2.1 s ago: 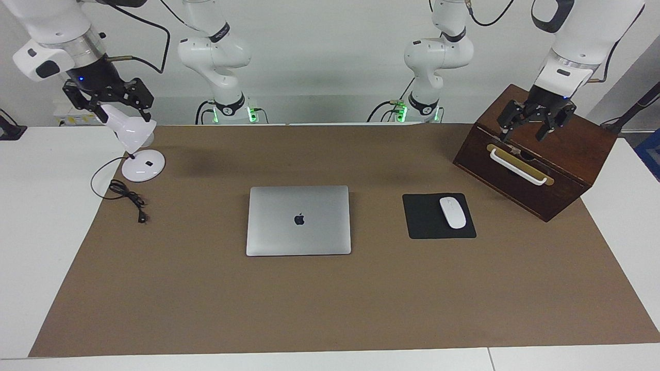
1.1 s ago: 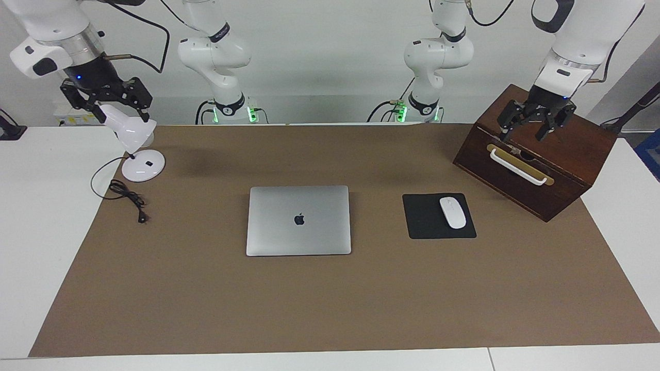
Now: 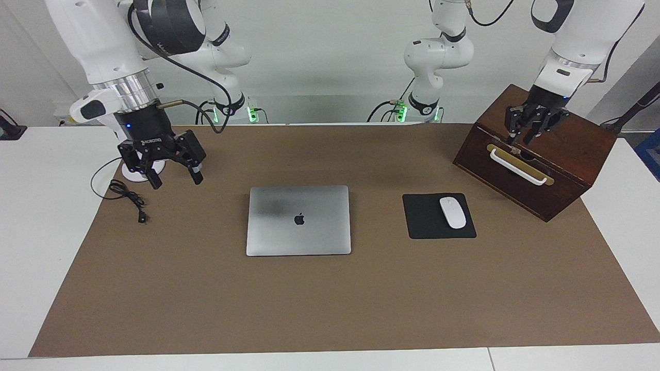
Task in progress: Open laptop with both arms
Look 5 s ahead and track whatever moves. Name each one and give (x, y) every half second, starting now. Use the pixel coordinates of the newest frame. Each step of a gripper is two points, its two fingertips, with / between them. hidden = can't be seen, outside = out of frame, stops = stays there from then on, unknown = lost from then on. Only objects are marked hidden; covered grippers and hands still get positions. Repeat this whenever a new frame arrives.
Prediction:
robot's left gripper: (511, 142)/(527, 142) (519, 147)/(519, 147) (491, 162)/(491, 162) (457, 167)/(457, 167) (429, 175)/(430, 175) (397, 185)/(398, 185) (379, 189)/(379, 189) (365, 192)/(365, 192) (354, 192)/(355, 192) (349, 192)/(349, 192) (344, 196)/(345, 196)
robot's right gripper: (160, 186)/(198, 182) (209, 206)/(236, 201) (257, 212)/(277, 212) (278, 188)/(293, 191) (275, 175)/(288, 179) (261, 177)/(271, 182) (263, 172)/(272, 179) (273, 167)/(283, 173) (273, 169)/(284, 176) (274, 172)/(285, 180) (276, 176)/(288, 184)

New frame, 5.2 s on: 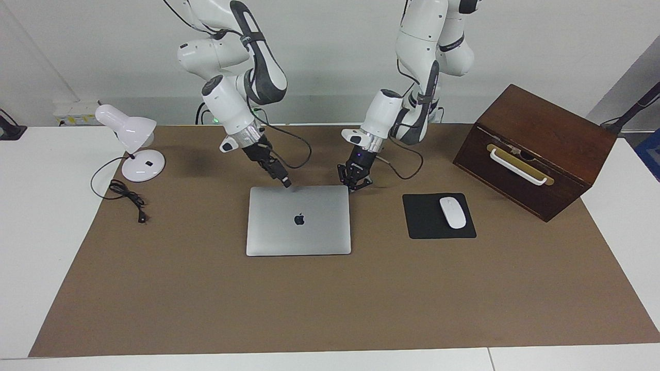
robot's right gripper: (276, 178)/(288, 186) (274, 181)/(286, 188) (273, 184)/(286, 192) (274, 187)/(287, 195) (275, 190)/(288, 197) (276, 201)/(289, 207) (276, 213)/(291, 216) (270, 223)/(288, 226) (267, 231)/(285, 234) (278, 215)/(296, 219) (269, 188)/(289, 187)

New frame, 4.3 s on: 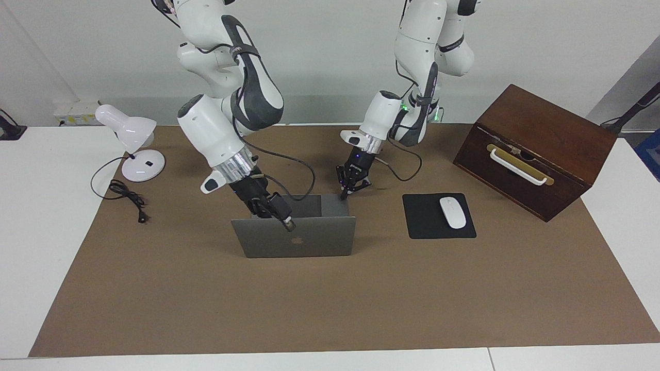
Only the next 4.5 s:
robot's left gripper: (343, 199)/(343, 199) (343, 199)/(343, 199) (343, 200)/(344, 200) (347, 197)/(348, 198) (364, 186)/(364, 186) (390, 182)/(390, 182) (419, 177)/(420, 177) (448, 166)/(454, 167) (457, 158)/(489, 161) (480, 154)/(512, 155)
robot's right gripper: (273, 225)/(291, 229) (280, 193)/(297, 196) (232, 183)/(260, 177) (167, 170)/(206, 166) (133, 137)/(172, 138) (120, 141)/(157, 143) (114, 134)/(152, 137) (115, 131)/(152, 134) stops

